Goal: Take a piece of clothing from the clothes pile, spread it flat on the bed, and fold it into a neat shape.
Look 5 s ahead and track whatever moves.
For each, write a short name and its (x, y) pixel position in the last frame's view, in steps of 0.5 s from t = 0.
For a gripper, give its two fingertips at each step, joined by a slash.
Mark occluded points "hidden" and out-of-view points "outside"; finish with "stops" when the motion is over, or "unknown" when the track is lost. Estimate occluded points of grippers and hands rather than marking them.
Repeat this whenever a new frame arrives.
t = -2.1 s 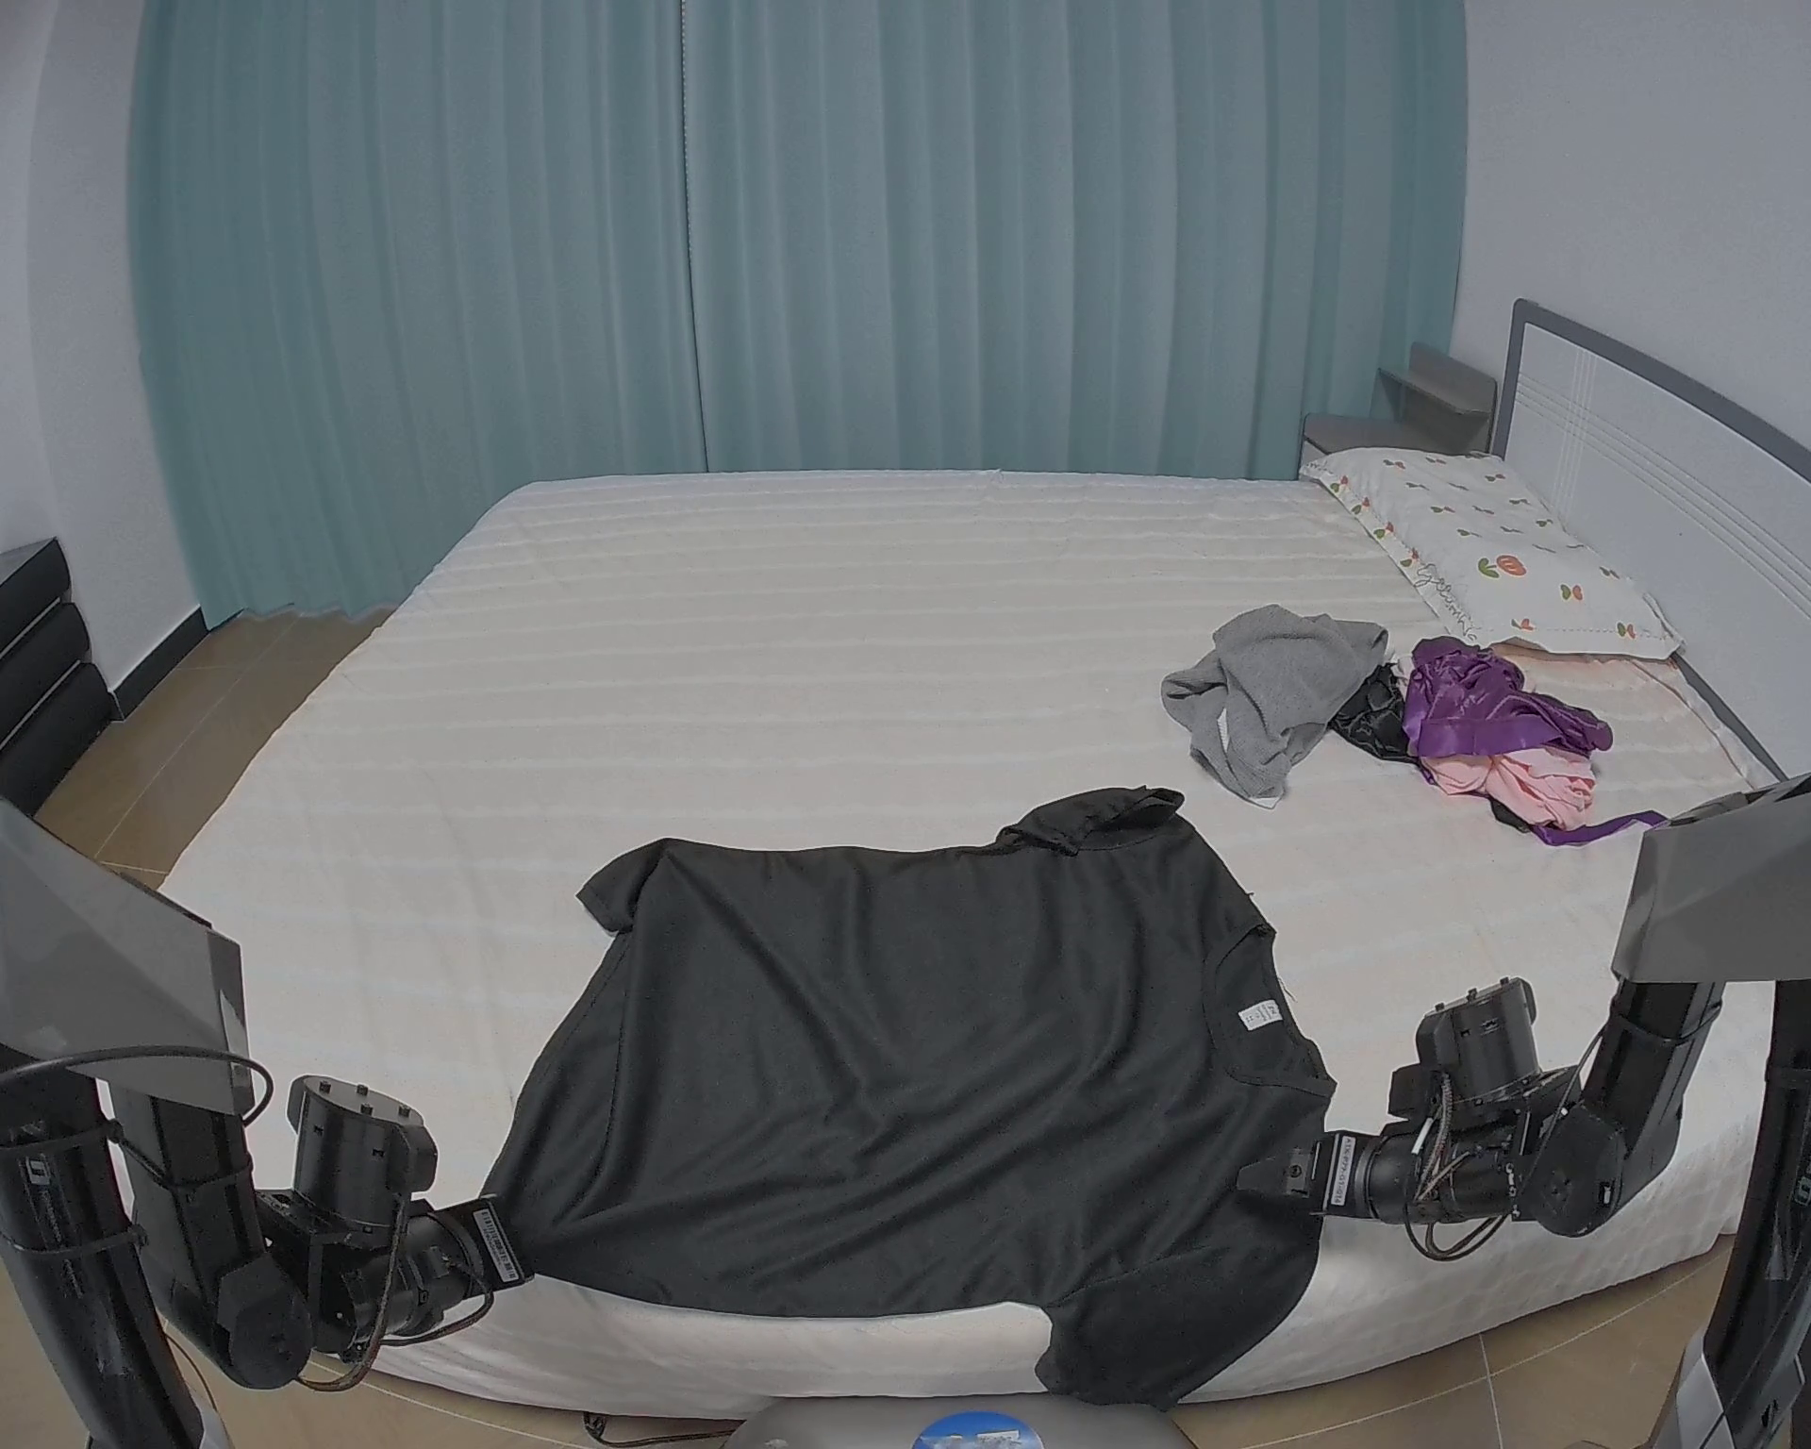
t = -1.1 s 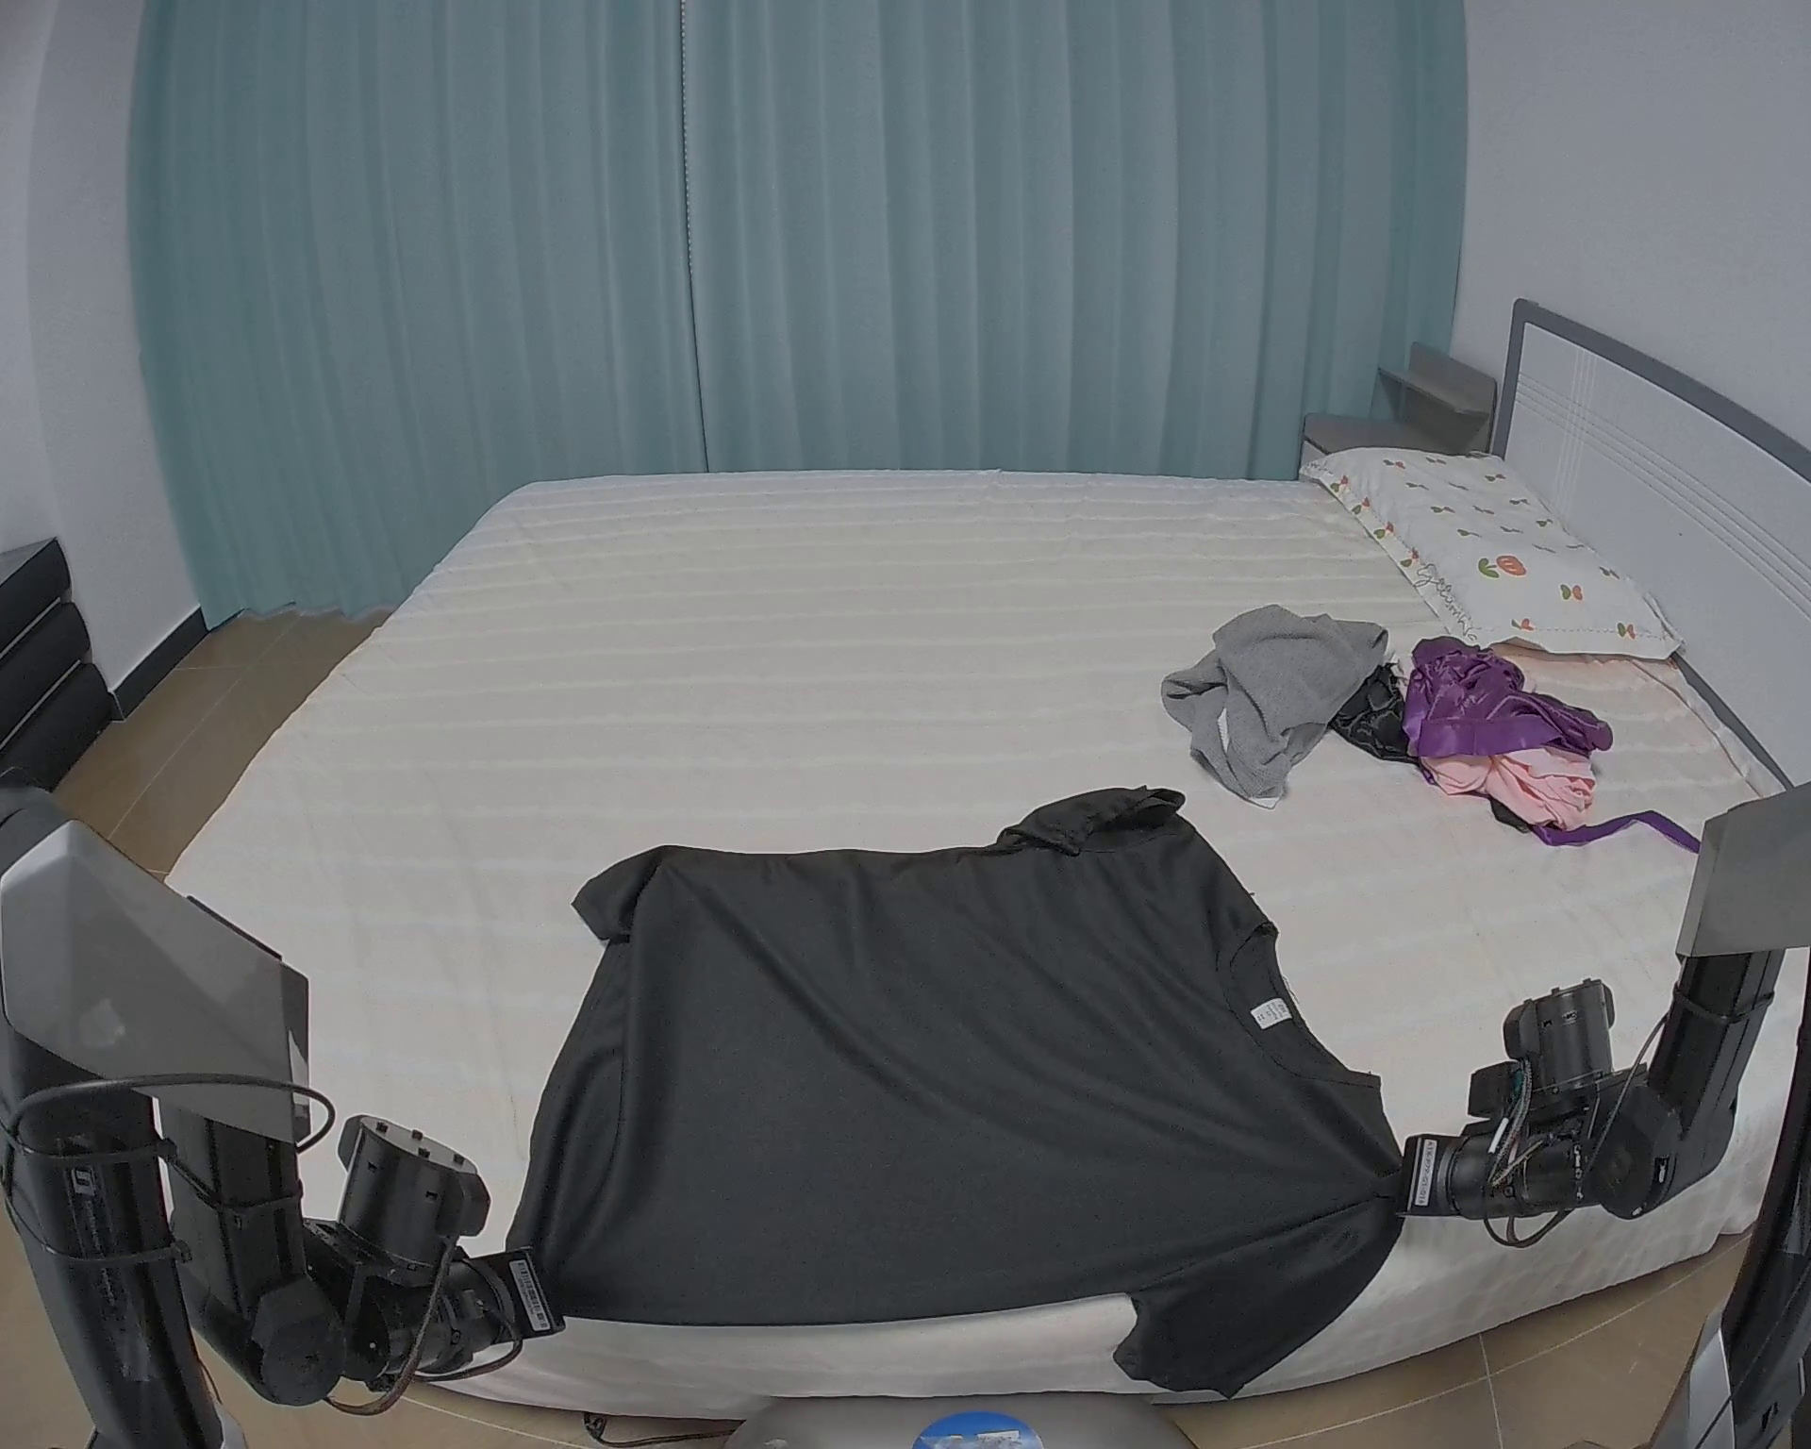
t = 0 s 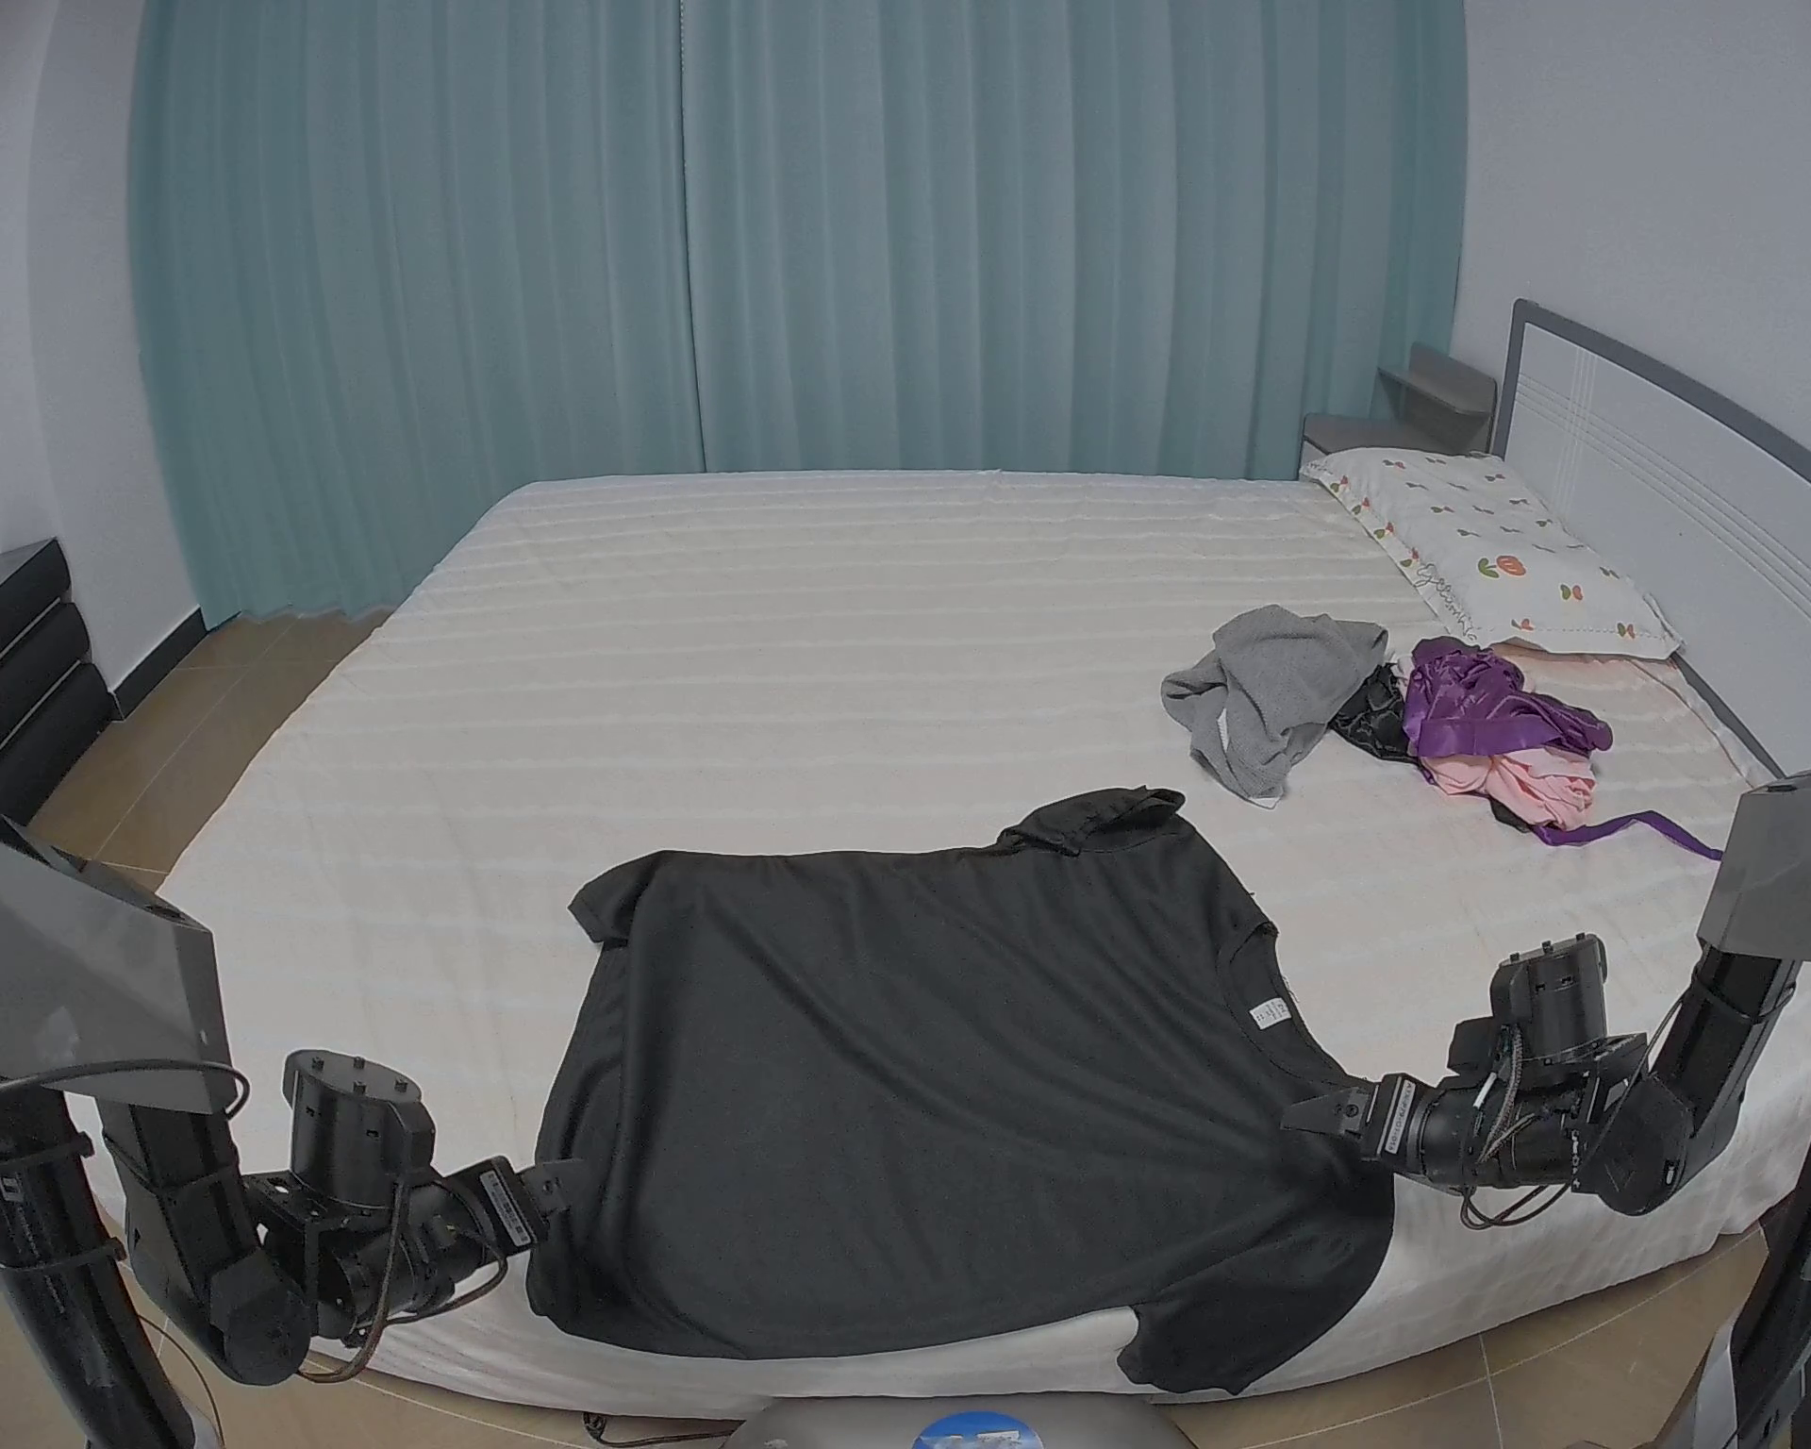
black T-shirt: (965, 1095) (965, 1095) (991, 1107) (999, 1118) (1005, 1143) (1005, 1143) (998, 1140) (992, 1137) (985, 1132) stops
robot's left gripper: (466, 1219)/(578, 1176) (470, 1175)/(566, 1107) (474, 1176)/(569, 1108) (477, 1182)/(573, 1115) (498, 1133)/(583, 1052) (557, 969)/(637, 889) (570, 964)/(651, 899) (594, 909)/(599, 906) (563, 830)/(567, 827) (552, 798)/(557, 795) (558, 799)/(563, 795)
robot's right gripper: (1291, 1119)/(1381, 1157) (1293, 1115)/(1382, 1154) (1294, 1115)/(1384, 1155) (1294, 1116)/(1384, 1156) (1294, 1111)/(1381, 1155) (1291, 1102)/(1375, 1151) (1292, 1102)/(1376, 1152) (1289, 1099)/(1373, 1150) (1262, 958)/(1338, 1026) (1221, 838)/(1297, 904) (1202, 834)/(1278, 884)

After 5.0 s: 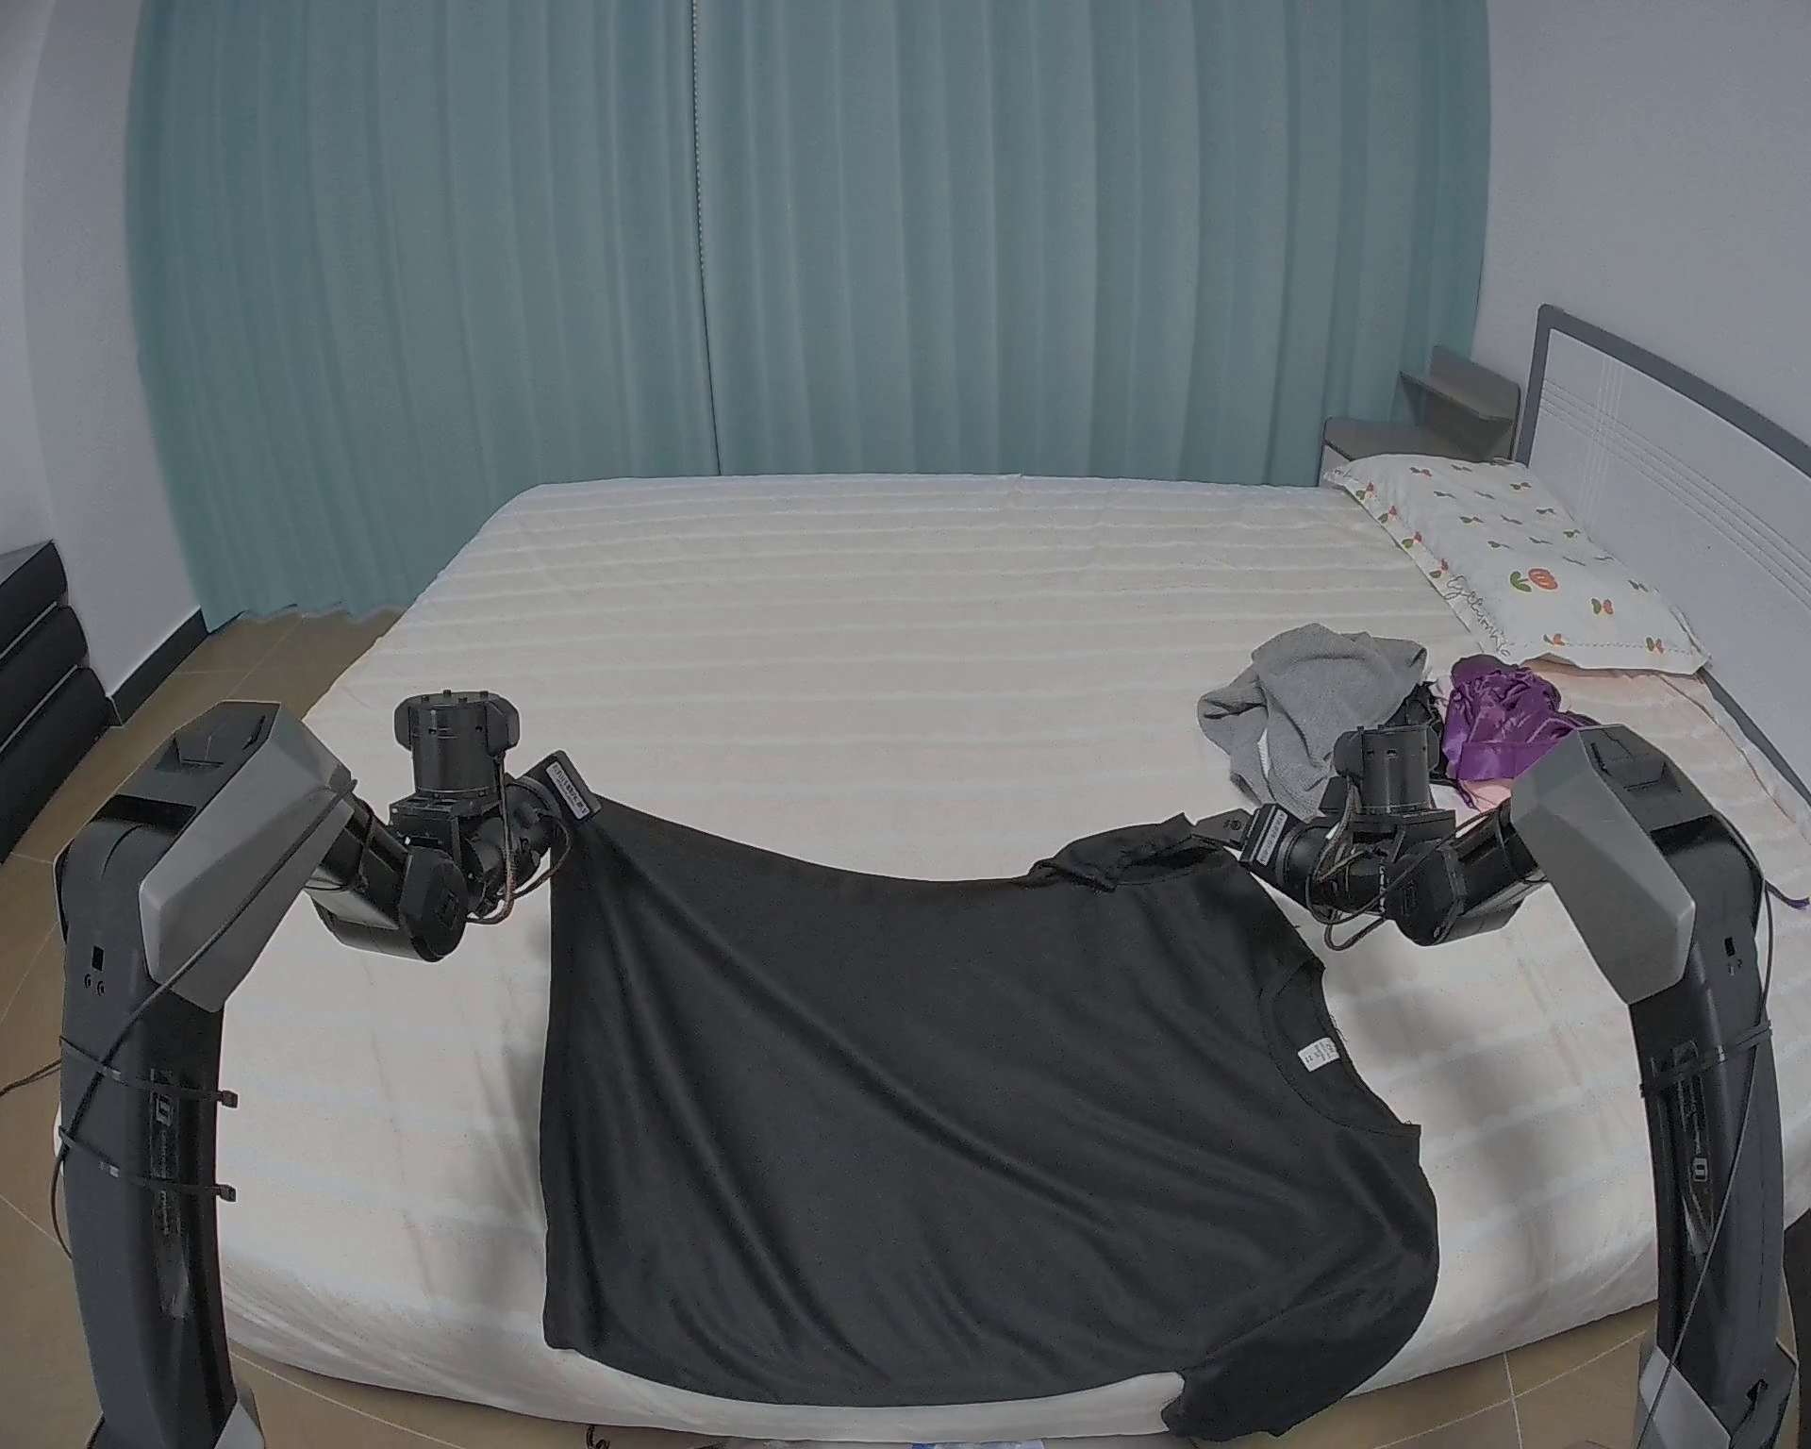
black T-shirt: (982, 1124) (985, 1126) (985, 1126) (985, 1129) (985, 1127) (990, 1113) (996, 1095) (1002, 1078) (1004, 1097) stops
robot's left gripper: (558, 799)/(563, 795) (564, 806)/(569, 803) (566, 815)/(571, 812) (570, 818)/(575, 815) (564, 831)/(569, 828) (563, 834)/(568, 831) (561, 830)/(565, 827) (575, 830)/(580, 827) (607, 843)/(612, 840) (564, 875)/(649, 821) (531, 920)/(616, 852)
robot's right gripper: (1202, 834)/(1278, 884) (1215, 862)/(1268, 898) (1276, 824)/(1280, 827) (1278, 830)/(1288, 838) (1206, 848)/(1280, 891) (1245, 867)/(1249, 870) (1289, 817)/(1292, 820) (1327, 762)/(1331, 765) (1306, 806)/(1310, 808) (1276, 797)/(1344, 846) (1314, 862)/(1378, 929)

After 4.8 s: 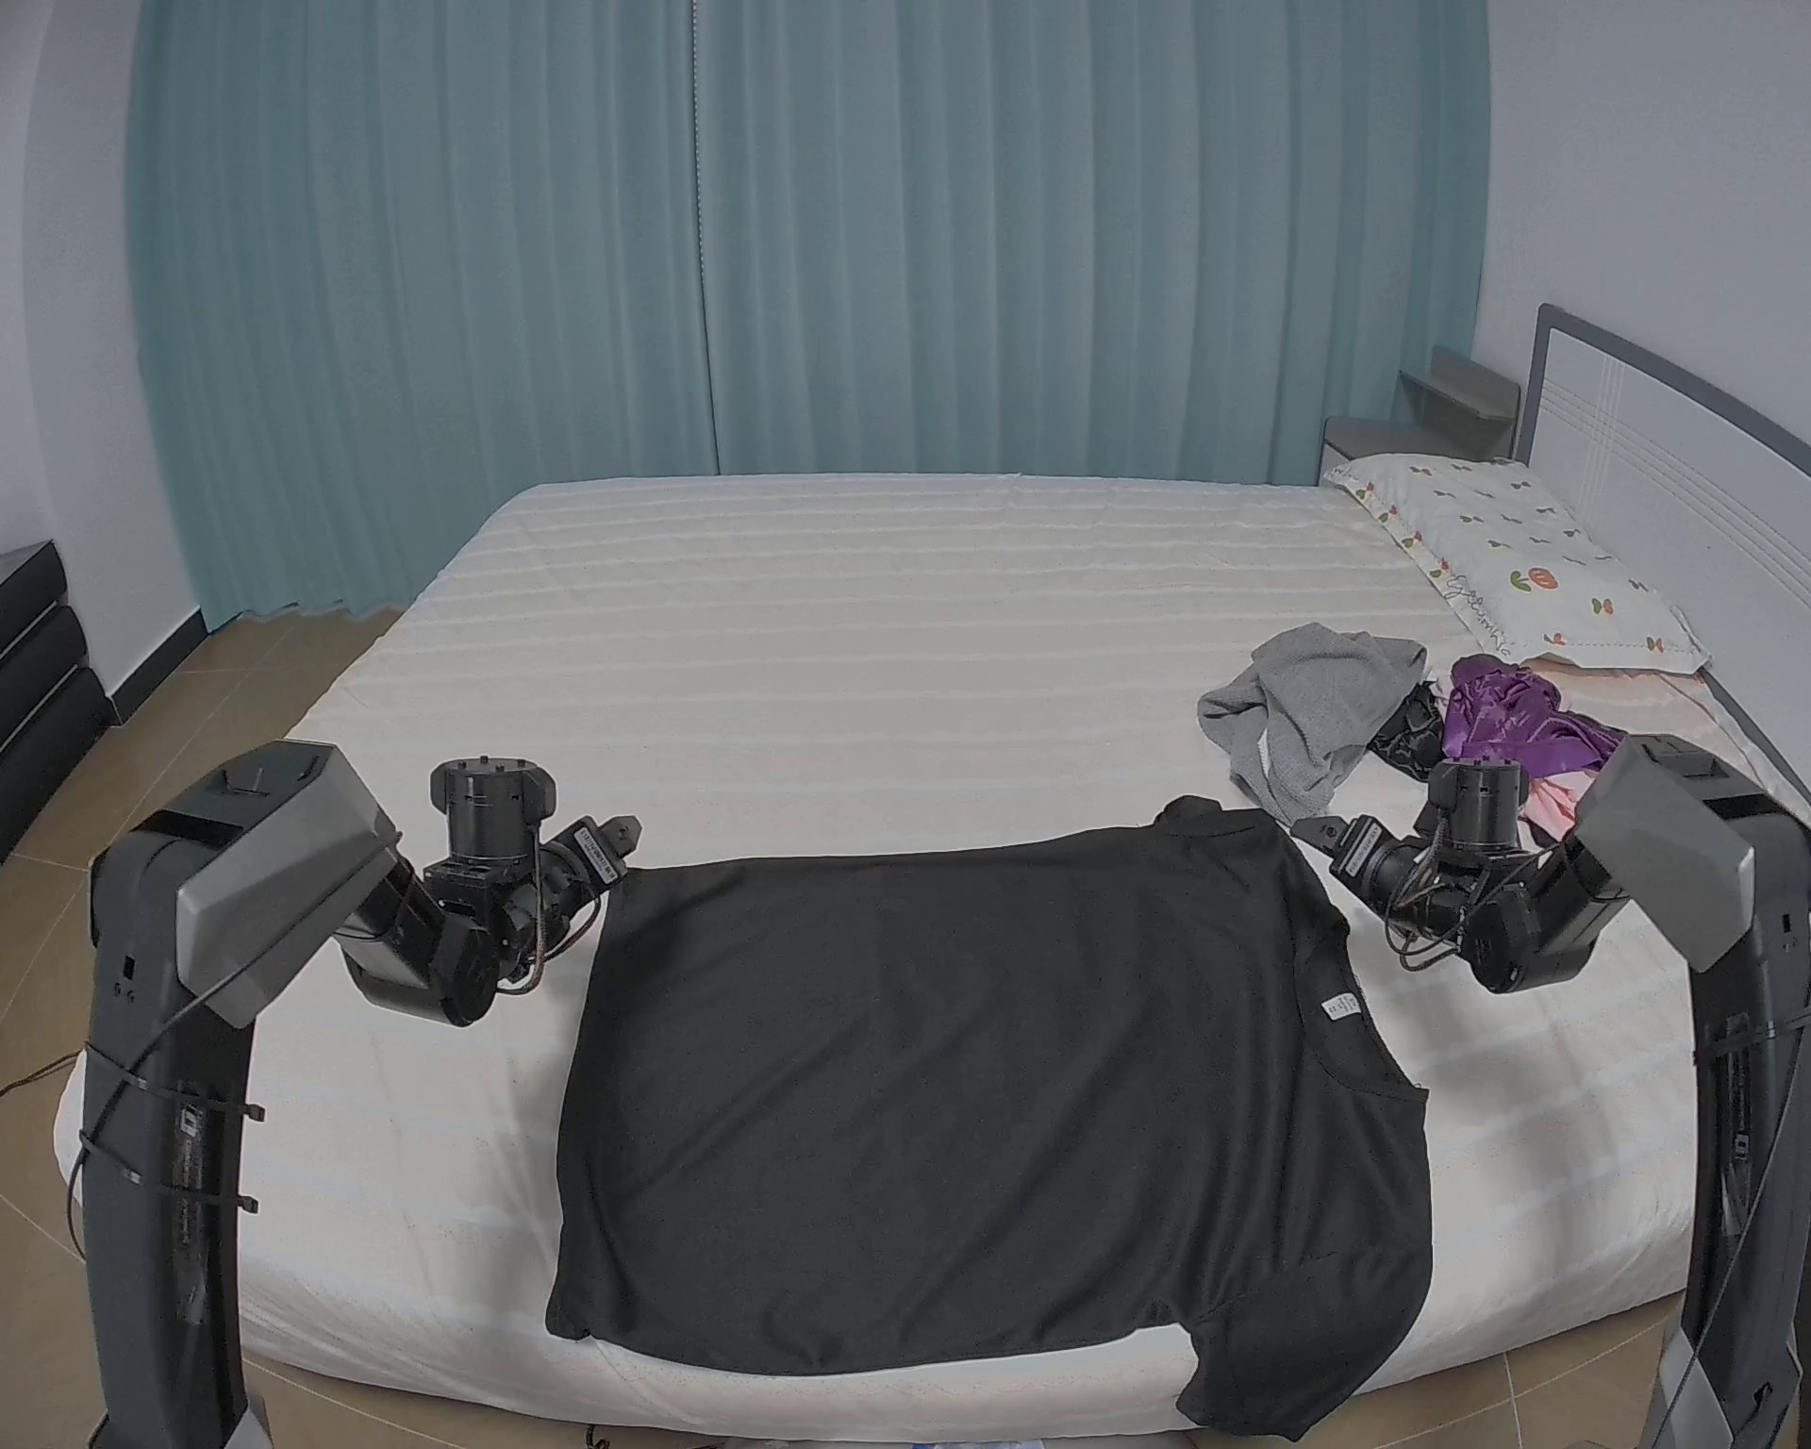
black T-shirt: (1005, 1104) (1002, 1098) (1005, 1070) (1007, 1050) stops
robot's left gripper: (544, 889)/(630, 831) (523, 1010)/(607, 931) (537, 1170)/(612, 1077) (574, 1249)/(668, 1174) (603, 1278)/(712, 1219) (580, 1255)/(691, 1203) (494, 1243)/(609, 1197) (530, 1248)/(632, 1189) (543, 1253)/(550, 1251) stops
robot's right gripper: (1298, 833)/(1363, 893) (1339, 948)/(1404, 1021) (1380, 1059)/(1438, 1132) (1384, 1069)/(1441, 1142) (1373, 1081)/(1431, 1153) (1371, 1086)/(1429, 1157) (1376, 1082)/(1433, 1154) (1378, 1082)/(1435, 1154) (1398, 1080)/(1458, 1146) (1404, 1133)/(1476, 1181) (1404, 1150)/(1476, 1197)

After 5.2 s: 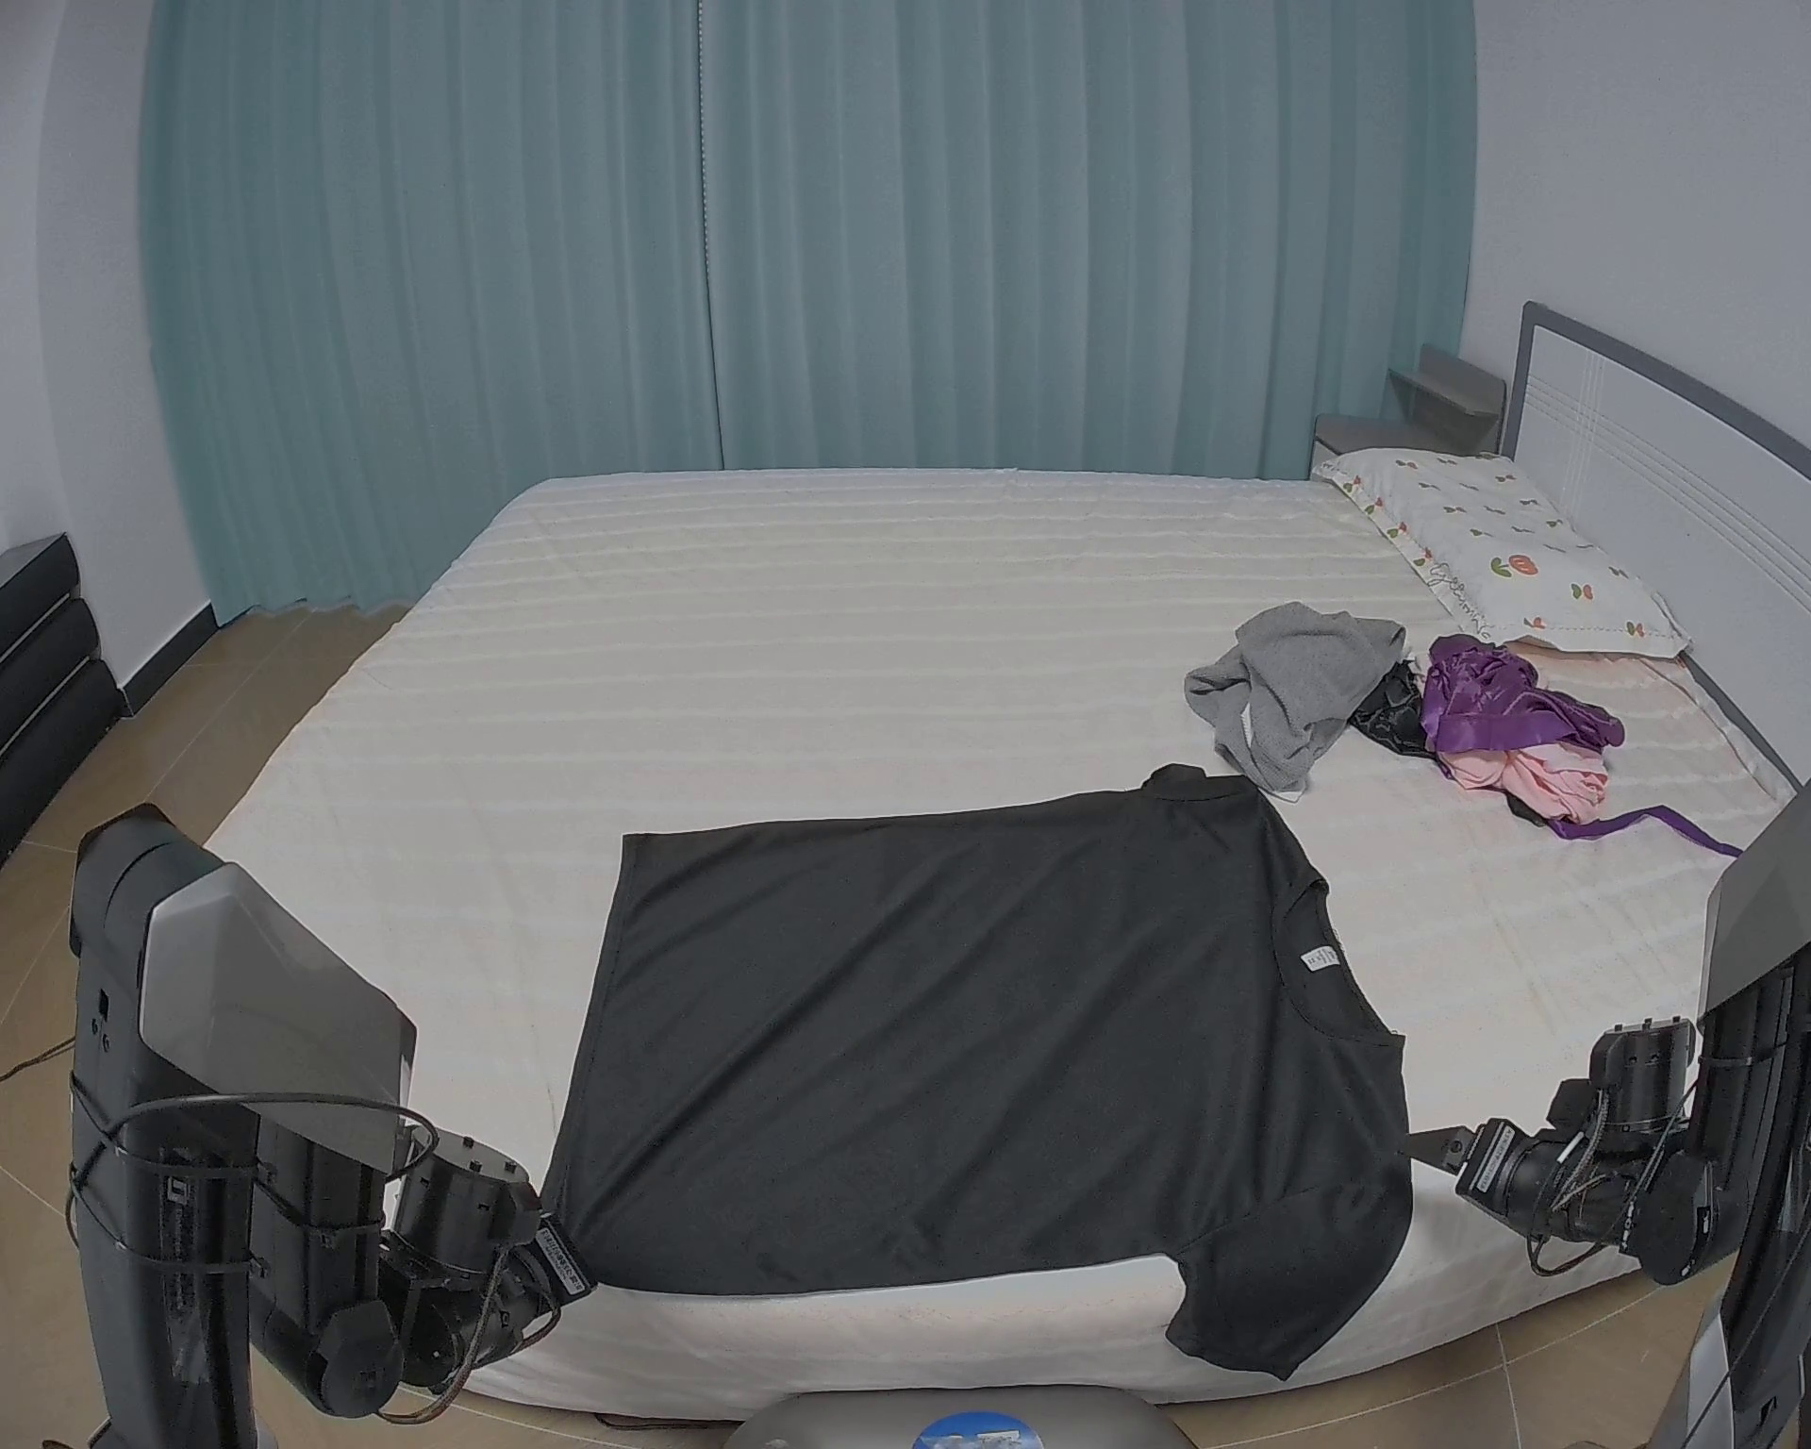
black T-shirt: (996, 1053) (996, 1053) (993, 1053) (962, 1058) (956, 1019) stops
robot's left gripper: (534, 1263)/(561, 1252) (496, 1239)/(601, 1184) (511, 1237)/(616, 1180) (515, 1235)/(616, 1173) (522, 1247)/(624, 1185) (509, 1238)/(601, 1171) (507, 1216)/(609, 1179) (523, 1212)/(606, 1181) (525, 1203)/(531, 1200) stops
robot's right gripper: (1404, 1147)/(1476, 1195) (1406, 1130)/(1475, 1181) (1392, 1119)/(1459, 1174) (1342, 1121)/(1408, 1179) (1328, 1141)/(1396, 1198) (1324, 1147)/(1394, 1203) (1316, 1147)/(1389, 1202) (1315, 1143)/(1386, 1200) (1326, 1134)/(1403, 1184) (1304, 1145)/(1390, 1183) (1308, 1111)/(1329, 1121)

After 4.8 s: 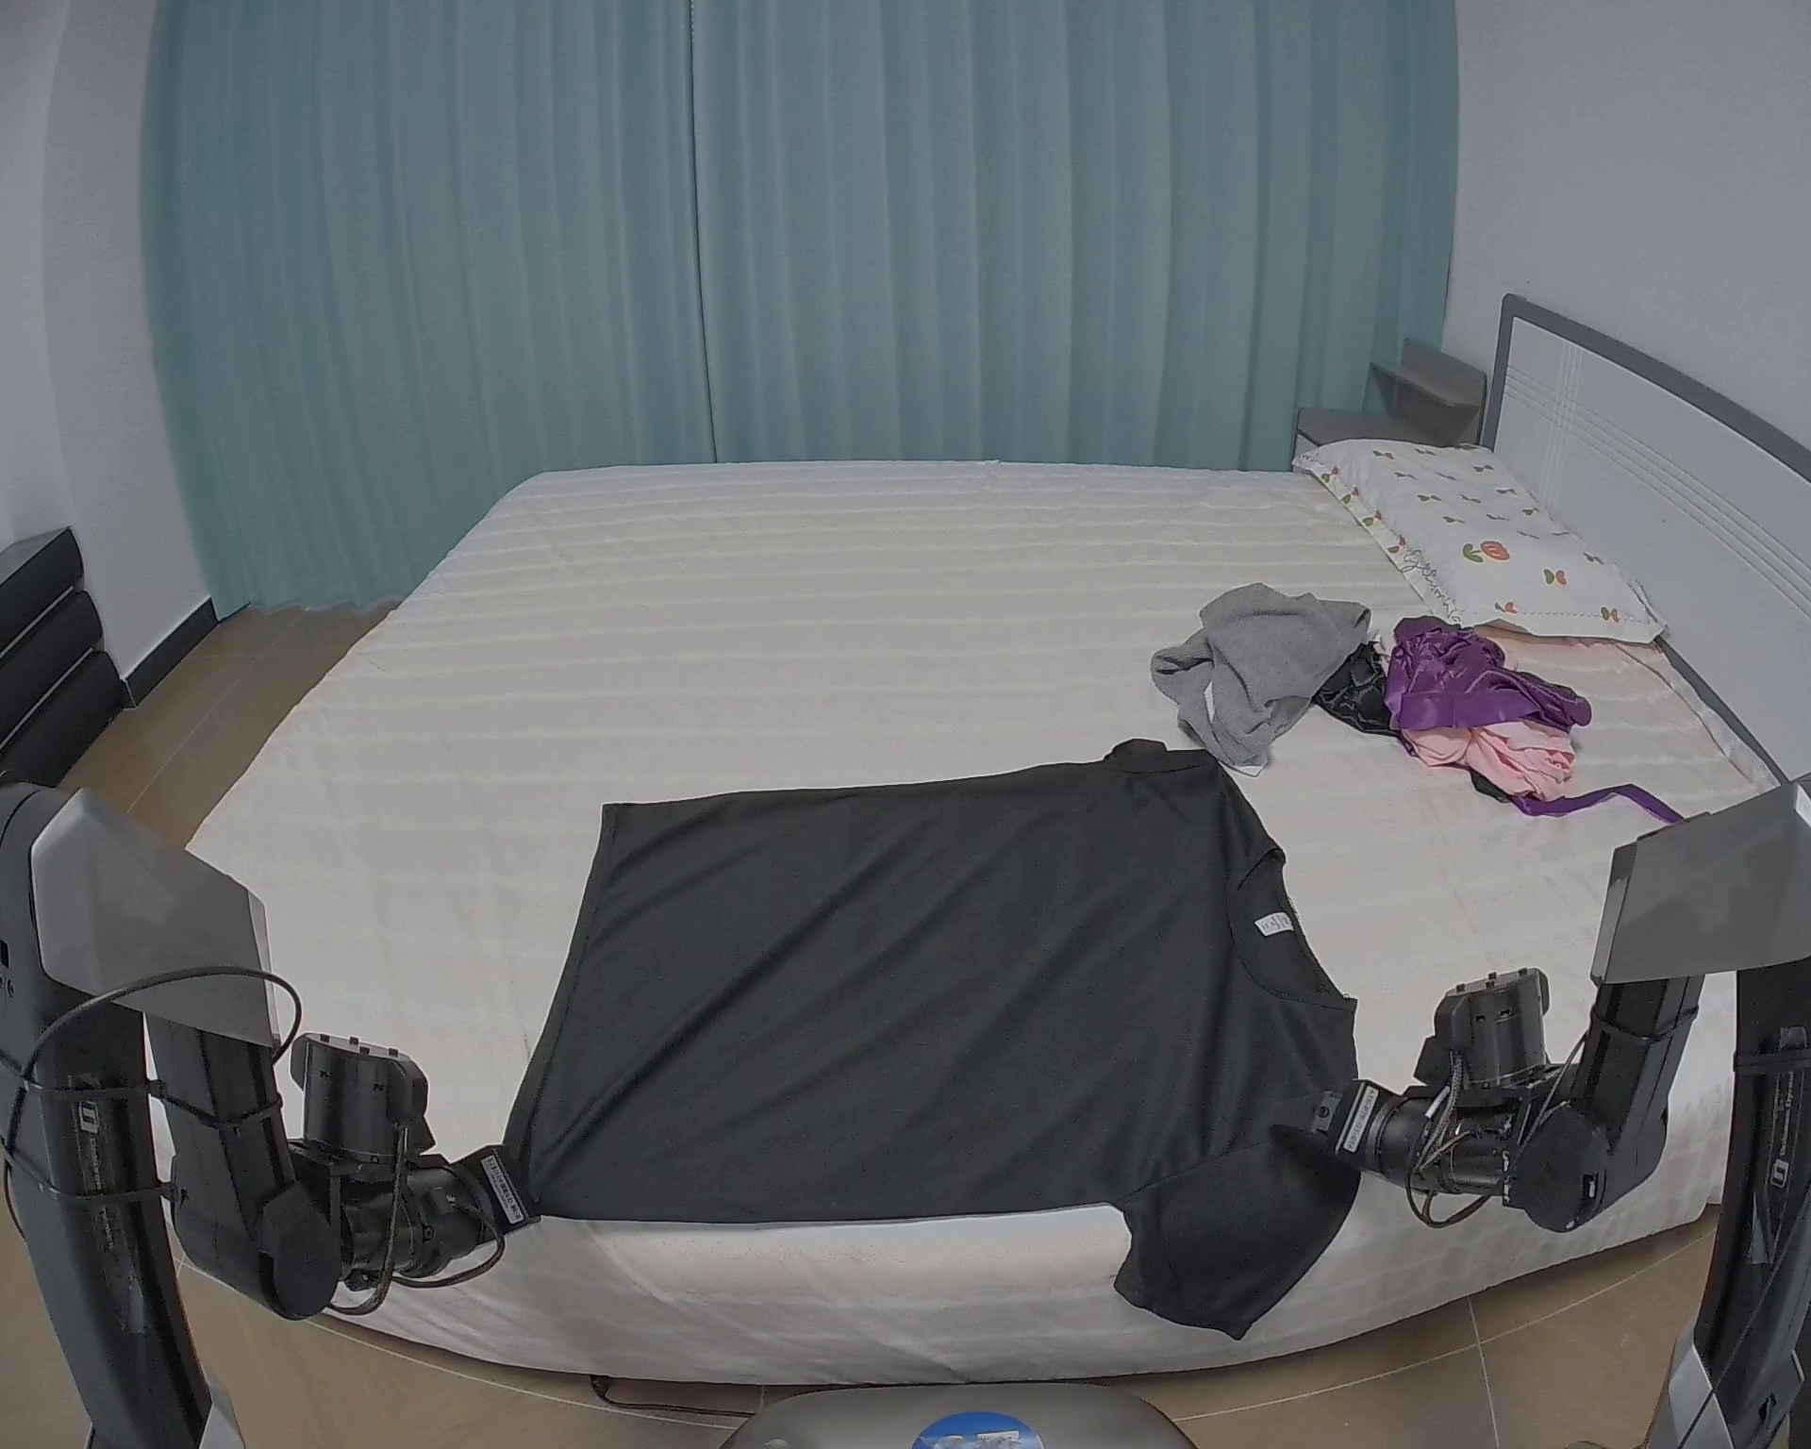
black T-shirt: (951, 1007) (951, 1005) (951, 1002) (951, 999) (951, 999) (951, 999) (952, 1001) (955, 1006) (960, 1016) (963, 1046) (966, 1075)
robot's left gripper: (523, 1199)/(529, 1196) (521, 1199)/(527, 1196) (519, 1191)/(525, 1187) (519, 1191)/(525, 1188) (519, 1192)/(525, 1189) (519, 1193)/(525, 1190) (519, 1193)/(525, 1190) (519, 1195)/(524, 1192) (511, 1199)/(517, 1196) (502, 1239)/(508, 1238) (489, 1271)/(496, 1270)
robot's right gripper: (1279, 1115)/(1361, 1152) (1325, 1091)/(1329, 1094) (1337, 1031)/(1341, 1034) (1279, 1055)/(1362, 1094) (1266, 1113)/(1351, 1142) (1248, 1129)/(1335, 1156) (1297, 1148)/(1303, 1149) (1339, 1156)/(1344, 1158) (1378, 1191)/(1383, 1193) (1390, 1250)/(1395, 1250) (1417, 1276)/(1422, 1276)

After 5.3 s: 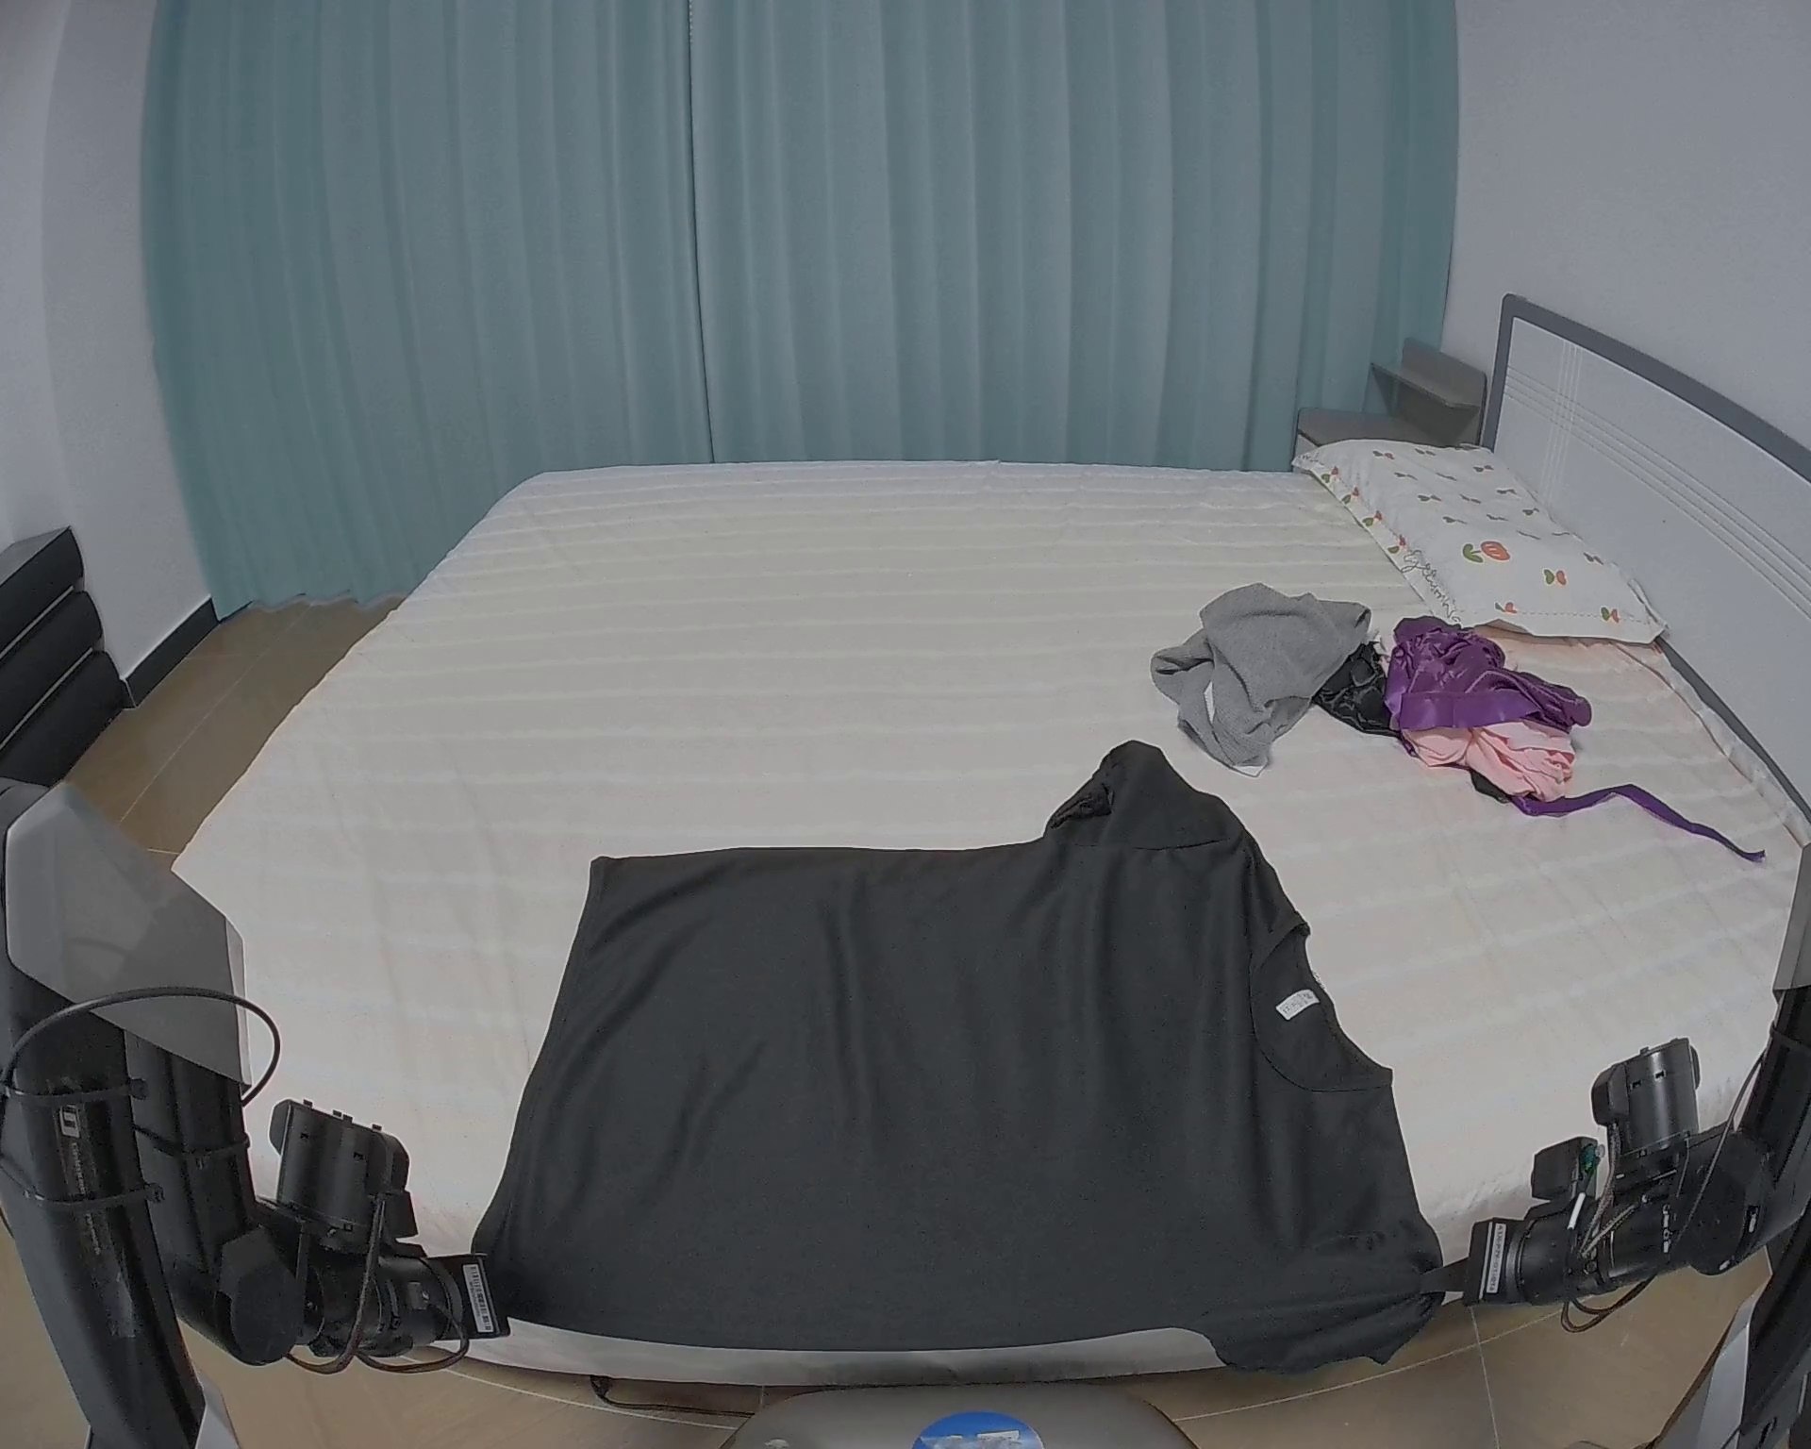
black T-shirt: (968, 1092) (968, 1094) (968, 1096) (967, 1093) (962, 1067) (956, 1042) stops
robot's left gripper: (482, 1302)/(489, 1301) (480, 1316)/(487, 1316) (468, 1337)/(475, 1337) (469, 1255)/(476, 1254) (481, 1119)/(489, 1117) (457, 1125)/(464, 1123) (455, 1104)/(462, 1102) (473, 1082)/(480, 1079) (468, 1103)/(474, 1101) (451, 1133)/(458, 1131) (445, 1180)/(452, 1178)
robot's right gripper: (1430, 1283)/(1435, 1283) (1442, 1295)/(1447, 1295) (1458, 1311)/(1463, 1310) (1462, 1215)/(1467, 1215) (1447, 1109)/(1452, 1110) (1443, 1108)/(1447, 1109) (1441, 1086)/(1446, 1086) (1407, 1052)/(1412, 1053) (1441, 1019)/(1446, 1020) (1476, 1035)/(1480, 1036) (1482, 1098)/(1487, 1099)

